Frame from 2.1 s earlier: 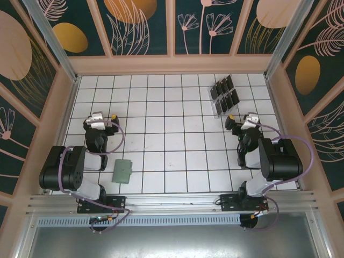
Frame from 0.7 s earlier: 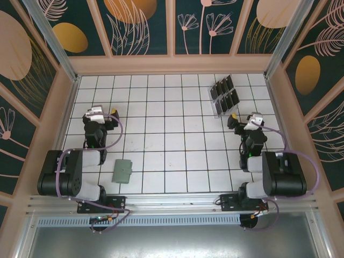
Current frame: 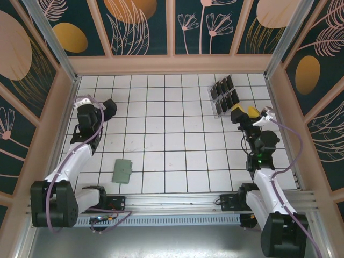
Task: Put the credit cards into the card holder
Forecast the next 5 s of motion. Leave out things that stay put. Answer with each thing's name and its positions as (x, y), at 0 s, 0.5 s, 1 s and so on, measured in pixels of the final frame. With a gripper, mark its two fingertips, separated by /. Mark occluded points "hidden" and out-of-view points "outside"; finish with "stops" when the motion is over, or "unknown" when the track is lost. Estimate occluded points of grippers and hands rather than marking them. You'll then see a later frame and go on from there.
green card holder wallet: (123, 171) (123, 171) (123, 171) (123, 171) (130, 166) (144, 157) (162, 148) stops
robot's left gripper: (94, 111)/(109, 101) (110, 145)/(126, 136) (117, 154)/(133, 146) (119, 161)/(135, 153) (125, 161)/(140, 153) (142, 151)/(156, 143) (166, 132)/(180, 125) (154, 131)/(170, 126) (143, 132)/(158, 126) (142, 136)/(157, 131) (144, 140)/(159, 134)
robot's right gripper: (237, 105)/(249, 107) (194, 123)/(204, 124) (191, 124)/(202, 126) (190, 123)/(202, 126) (192, 125)/(203, 127) (194, 125)/(206, 128) (201, 129)/(213, 133) (191, 138)/(203, 141) (166, 149)/(174, 150) (170, 145)/(171, 145) (177, 135)/(183, 136)

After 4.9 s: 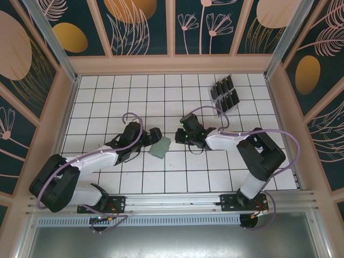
green card holder wallet: (160, 147) (160, 147) (160, 147) (165, 146) (165, 146) (166, 146) (169, 144) (173, 141) (175, 142) (176, 141) (178, 141)
robot's left gripper: (143, 138)/(158, 132) (146, 144)/(160, 138) (152, 148)/(166, 143) (155, 147)/(169, 140) (132, 133)/(145, 123) (130, 134)/(144, 125) (131, 134)/(144, 125) (132, 134)/(145, 126) (141, 133)/(156, 128) (149, 141)/(165, 138) (152, 146)/(169, 145)
robot's right gripper: (178, 136)/(179, 137) (178, 122)/(195, 124) (187, 133)/(196, 136) (182, 134)/(193, 136) (162, 140)/(173, 138) (164, 145)/(174, 141) (170, 143)/(175, 142) (177, 139)/(177, 139) stops

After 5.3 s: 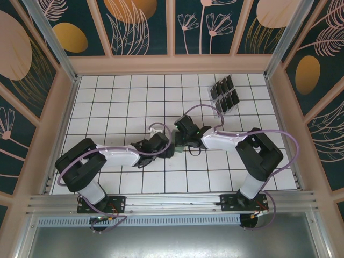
green card holder wallet: (178, 141) (181, 141) (181, 140) (174, 141) (171, 143) (171, 143) (172, 143) (172, 142) (174, 144) stops
robot's left gripper: (153, 146)/(170, 147) (152, 146)/(170, 148) (152, 146)/(169, 147) (143, 141)/(161, 140) (146, 139)/(164, 138) (147, 143)/(164, 144) (149, 143)/(166, 146) (149, 143)/(167, 145) (150, 143)/(167, 145) (154, 139)/(172, 140) (145, 133)/(163, 133)
robot's right gripper: (180, 139)/(180, 139) (184, 138)/(184, 138) (184, 138)/(184, 138) (174, 140)/(174, 140) (174, 141)/(174, 141) (174, 141)/(174, 141) (174, 140)/(174, 140) (179, 136)/(179, 136) (186, 138)/(186, 138) (190, 141)/(194, 141) (187, 135)/(195, 136)

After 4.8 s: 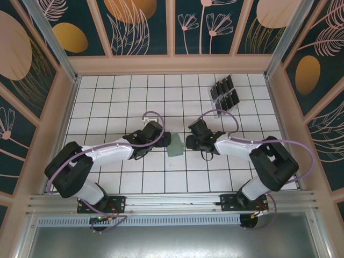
green card holder wallet: (174, 145) (174, 145) (174, 145) (174, 145) (171, 146) (170, 146) (168, 146) (162, 147) stops
robot's left gripper: (149, 135)/(167, 136) (139, 131)/(157, 129) (136, 132)/(154, 131) (136, 132)/(154, 130) (135, 131)/(153, 129) (131, 129)/(148, 126) (127, 122)/(143, 116) (127, 116)/(143, 110) (127, 119)/(143, 113) (137, 135)/(154, 132) (132, 146)/(150, 144)
robot's right gripper: (190, 142)/(197, 142) (176, 136)/(185, 137) (175, 140)/(184, 141) (174, 141)/(182, 142) (172, 141)/(178, 142) (166, 142)/(173, 143) (155, 142)/(163, 143) (147, 146)/(157, 147) (147, 139)/(159, 139) (172, 139)/(179, 140) (168, 142)/(174, 143)

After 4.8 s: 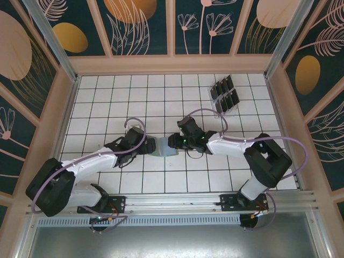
robot's left gripper: (133, 145)/(151, 143) (130, 149)/(148, 148) (130, 149)/(148, 147) (130, 149)/(148, 147) (129, 143)/(147, 140) (121, 136)/(138, 129) (125, 137)/(142, 132) (132, 143)/(150, 140) (130, 145)/(148, 144) stops
robot's right gripper: (170, 142)/(175, 143) (169, 144)/(175, 145) (168, 144)/(175, 145) (162, 145)/(169, 146) (159, 144)/(166, 145) (146, 145)/(152, 145) (151, 140)/(161, 140) (164, 141)/(174, 141) (162, 143)/(171, 144) (160, 145)/(170, 145) (154, 145)/(163, 146)

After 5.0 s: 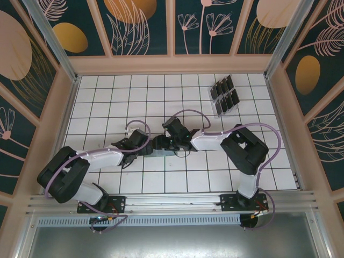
robot's left gripper: (130, 146)/(148, 145) (127, 146)/(145, 143) (123, 143)/(141, 138) (123, 142)/(140, 136) (124, 140)/(141, 134) (124, 141)/(141, 135) (124, 141)/(141, 135) (124, 141)/(141, 135) (122, 140)/(139, 134) (124, 140)/(140, 134) (130, 139)/(148, 134)
robot's right gripper: (154, 145)/(163, 146) (150, 143)/(159, 145) (148, 144)/(157, 146) (144, 143)/(153, 144) (150, 136)/(160, 137) (156, 139)/(166, 140) (159, 142)/(169, 144) (155, 144)/(165, 145) (143, 141)/(153, 142) (141, 141)/(152, 142) (200, 92)/(210, 96)

